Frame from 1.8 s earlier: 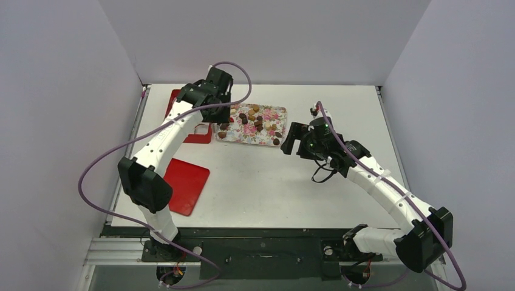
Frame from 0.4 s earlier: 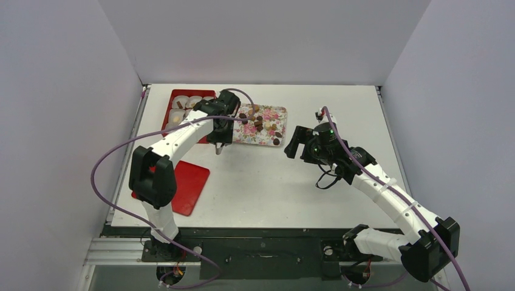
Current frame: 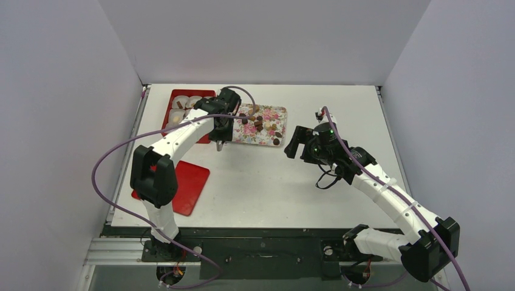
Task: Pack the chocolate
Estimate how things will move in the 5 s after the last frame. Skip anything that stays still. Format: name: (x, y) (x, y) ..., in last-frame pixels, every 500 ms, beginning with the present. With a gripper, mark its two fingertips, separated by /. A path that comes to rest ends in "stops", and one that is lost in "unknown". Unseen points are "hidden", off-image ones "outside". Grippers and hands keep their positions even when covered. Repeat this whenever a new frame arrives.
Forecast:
metal tongs: (221, 134) (222, 130) (209, 115) (197, 104) (198, 105) (199, 110) (199, 102) (214, 110) (232, 123) (247, 127) (262, 127)
robot's left gripper: (218, 141)/(224, 142) (220, 137)/(224, 137) (212, 119)/(216, 119) (195, 109)/(199, 109) (198, 117)/(202, 116) (197, 122)/(203, 121) (194, 108)/(205, 107) (205, 109)/(216, 109) (225, 126)/(235, 127) (246, 131)/(256, 132) (262, 131)/(270, 133)
robot's right gripper: (287, 150)/(306, 155) (287, 150)/(307, 156) (289, 151)/(308, 156) (286, 149)/(307, 154) (287, 150)/(307, 155) (287, 150)/(307, 155) (287, 150)/(307, 155) (289, 147)/(309, 153) (295, 148)/(316, 155) (303, 149)/(323, 157) (304, 150)/(324, 158)

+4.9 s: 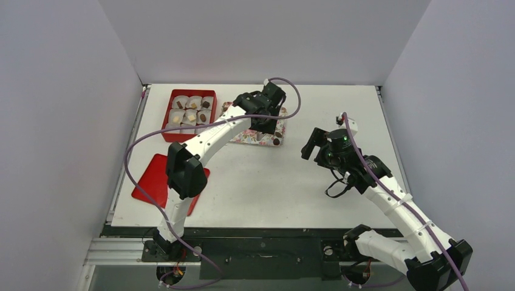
metal tongs: (262, 127) (264, 127) (266, 128) (253, 124) (230, 118) (207, 112) (180, 122) (173, 124) (172, 122) (172, 119) (180, 112)
robot's left gripper: (260, 130)/(268, 132) (264, 131)/(271, 133) (265, 133)/(271, 134) (265, 135)/(270, 136) (268, 125)/(271, 126) (213, 114)/(217, 114) (174, 130)/(178, 130) (169, 132)/(173, 131) (170, 133)/(174, 132) (169, 133)/(175, 132) (173, 116)/(179, 114)
robot's right gripper: (304, 150)/(324, 158) (304, 151)/(324, 160) (305, 152)/(324, 161) (305, 154)/(325, 162) (305, 153)/(325, 162) (301, 153)/(321, 161) (295, 158)/(315, 164) stops

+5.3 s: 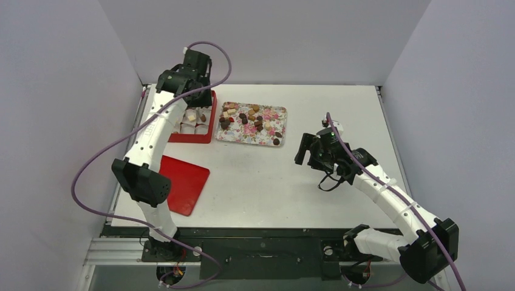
metal tongs: (198, 103) (249, 123) (263, 132) (266, 134) (268, 137) (270, 138) (269, 138) (266, 136) (245, 125) (217, 118) (191, 127)
robot's left gripper: (199, 105)/(206, 104) (249, 128)/(255, 129) (264, 138)/(270, 140) (265, 142)/(271, 144) (267, 142)/(273, 144) (267, 143)/(273, 144) (266, 142)/(271, 143) (265, 140)/(269, 142) (259, 131)/(264, 132) (216, 119)/(222, 119) (185, 134)/(190, 133)
robot's right gripper: (297, 158)/(317, 165) (305, 154)/(325, 162) (307, 156)/(327, 164) (308, 157)/(328, 166) (308, 157)/(328, 166) (308, 157)/(328, 166) (308, 157)/(328, 166) (308, 157)/(328, 166) (308, 158)/(328, 166) (305, 159)/(325, 167) (301, 162)/(322, 169)

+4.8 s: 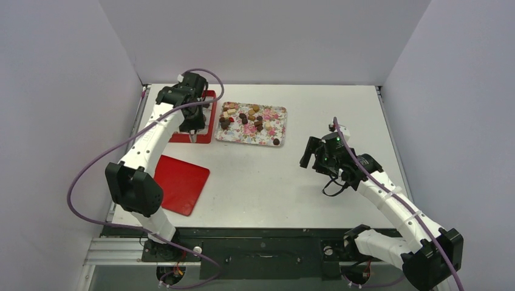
metal tongs: (193, 126) (187, 128) (184, 130) (184, 132) (183, 133) (191, 129) (204, 122) (214, 119) (219, 124) (222, 127) (223, 129)
robot's left gripper: (191, 131)/(197, 130) (182, 135)/(187, 134) (181, 136)/(186, 135) (180, 139)/(186, 138) (180, 139)/(187, 138) (179, 138)/(187, 137) (193, 116)/(201, 115) (218, 124)/(225, 125) (217, 132)/(225, 133) stops

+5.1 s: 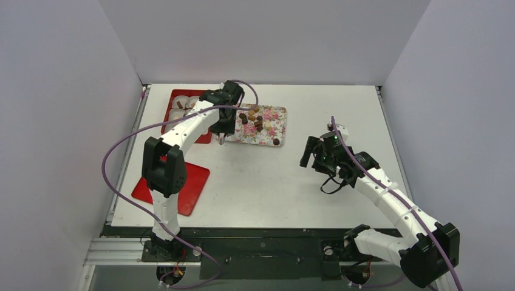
metal tongs: (223, 129) (223, 129) (222, 124) (215, 122) (200, 122) (198, 127) (198, 129) (197, 127) (197, 123) (204, 118) (230, 113)
robot's left gripper: (219, 134)/(226, 135) (220, 133)/(225, 134) (219, 131)/(224, 131) (215, 120)/(220, 121) (195, 123)/(200, 123) (195, 134)/(200, 134) (196, 137)/(201, 137) (195, 136)/(202, 136) (194, 136)/(202, 136) (194, 121)/(202, 121) (232, 114)/(240, 114)
robot's right gripper: (302, 161)/(323, 168) (303, 161)/(323, 168) (303, 161)/(324, 168) (304, 161)/(324, 169) (303, 162)/(324, 169) (303, 162)/(324, 170) (303, 162)/(324, 170) (303, 162)/(324, 170) (303, 162)/(324, 170) (304, 162)/(324, 169) (316, 146)/(336, 156)

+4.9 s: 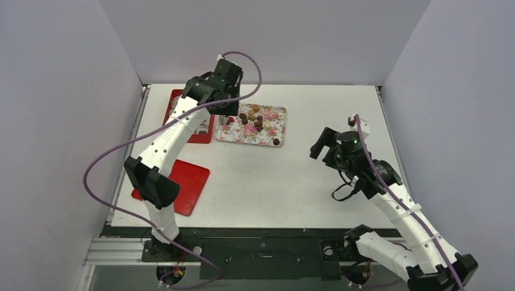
metal tongs: (224, 112) (263, 124) (302, 137) (312, 150) stops
robot's left gripper: (224, 112)/(232, 113) (274, 130)/(282, 132) (302, 139)/(309, 141) (304, 152)/(315, 157) (300, 152)/(319, 160) (301, 129)/(322, 137) (223, 129)/(245, 129) (188, 166)/(203, 162) (184, 173)/(192, 166) (185, 167)/(191, 161) (189, 165)/(189, 164)
robot's right gripper: (313, 148)/(333, 158) (334, 142)/(353, 156) (349, 146)/(366, 162) (347, 146)/(364, 162) (346, 146)/(363, 162) (348, 141)/(366, 157) (331, 139)/(349, 152) (307, 141)/(326, 152) (300, 145)/(319, 154) stops

